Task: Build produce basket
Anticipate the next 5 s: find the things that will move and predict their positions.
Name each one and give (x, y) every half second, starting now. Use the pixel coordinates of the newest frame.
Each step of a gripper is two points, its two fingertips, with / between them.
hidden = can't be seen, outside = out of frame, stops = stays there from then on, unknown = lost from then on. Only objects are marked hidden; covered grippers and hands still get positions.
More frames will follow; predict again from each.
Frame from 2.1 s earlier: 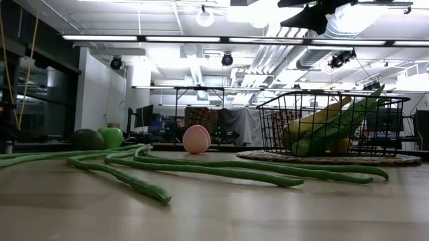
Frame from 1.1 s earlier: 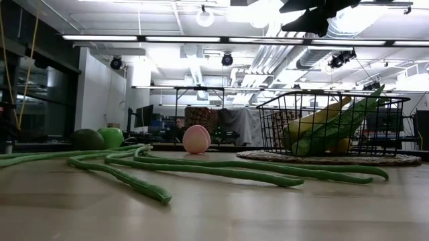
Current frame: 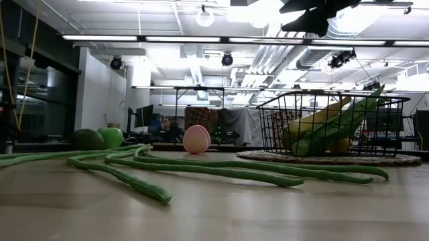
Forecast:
robot's left gripper: outside outside outside outside outside outside outside (202, 9)/(203, 6) (208, 12)/(209, 8) (210, 12)/(211, 8) (208, 2)/outside
robot's right gripper: (279, 14)/(281, 30) (279, 15)/(281, 29) (279, 15)/(282, 30) (279, 15)/(282, 30) (279, 15)/(282, 30) (279, 14)/(281, 29) (277, 6)/(280, 25) outside/(265, 12) outside/(229, 16) outside/(226, 12) outside/(224, 5)

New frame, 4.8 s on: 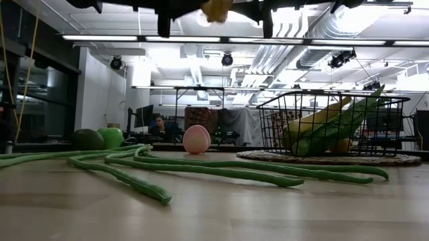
yellow ginger root: (217, 5) (214, 5) (249, 12) (285, 46) (289, 93) (281, 114) stops
robot's left gripper: (208, 4)/(209, 0) (207, 7)/outside (186, 7)/outside outside outside outside outside outside outside outside outside
robot's right gripper: outside/(225, 7) (224, 2)/(224, 4) (260, 7)/(260, 8) (296, 43)/(296, 44) (294, 98)/(295, 99) (285, 105)/(285, 105) (279, 100)/(291, 105) (296, 52)/(307, 64) outside/(290, 11) outside/(283, 17) outside/(282, 13)

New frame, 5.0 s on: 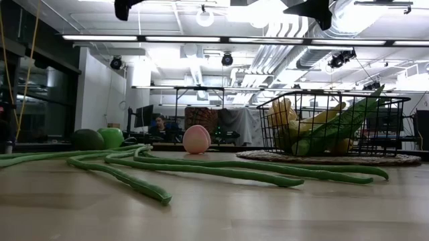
pink peach: (196, 139) (196, 139) (196, 139) (196, 139) (196, 139) (197, 130) (198, 64) (203, 3) (226, 18) (259, 53) (293, 87)
robot's left gripper: outside (180, 60)/(188, 53) (195, 105)/(209, 100) (195, 128)/(211, 126) (190, 137)/(207, 138) (190, 135)/(202, 135) (204, 59)/(213, 48) outside (237, 21)/(247, 5) (290, 64)/(304, 57) (285, 78)/(303, 71)
robot's right gripper: outside/(282, 13) outside/(282, 14) outside/(283, 14) outside/(284, 19) outside/(285, 19) outside/(285, 19) outside/(285, 19) outside/(284, 17) outside outside outside

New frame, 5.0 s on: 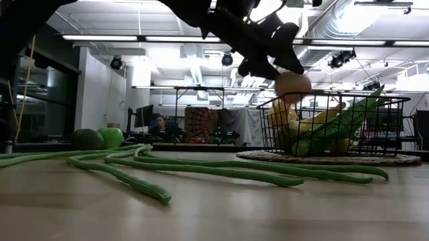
pink peach: (293, 87) (309, 111) stops
robot's left gripper: (285, 78)/(303, 71) (262, 53)/(277, 43) outside outside outside outside outside stops
robot's right gripper: outside outside outside outside (318, 3)/(324, 30) outside outside outside outside outside outside

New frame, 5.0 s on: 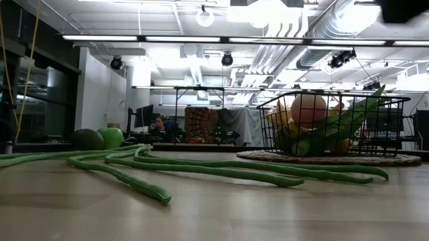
dark green lime: hidden hidden hidden (247, 13) (302, 78) hidden hidden hidden hidden hidden hidden
robot's left gripper: outside outside outside outside outside outside outside outside outside (142, 44)/(159, 31) (97, 101)/(108, 108)
robot's right gripper: outside outside outside outside (307, 71)/(312, 72) (308, 93)/(315, 94) (298, 77)/(311, 84) outside/(265, 13) outside outside outside/(262, 3)

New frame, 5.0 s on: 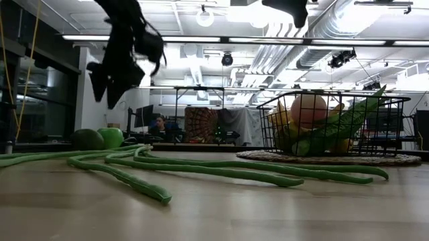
dark green avocado: (87, 140) (87, 140) (86, 140) (80, 140) (72, 140) (65, 139) (54, 139) (52, 138) (54, 139) (69, 139) (95, 140)
robot's left gripper: (97, 101)/(108, 108) (81, 124)/(87, 136) (90, 125)/(94, 139) (87, 130)/(89, 143) (76, 130)/(79, 142) (73, 131)/(74, 138) (102, 121)/(105, 123) (102, 101)/(106, 102) (73, 111)/(78, 115) (60, 122)/(55, 128) (76, 135)/(85, 140)
robot's right gripper: outside/(262, 3) outside/(262, 8) outside/(262, 8) outside/(264, 13) outside/(264, 16) outside/(265, 19) (265, 0)/(266, 22) (265, 0)/(266, 22) (266, 3)/(267, 24) stops

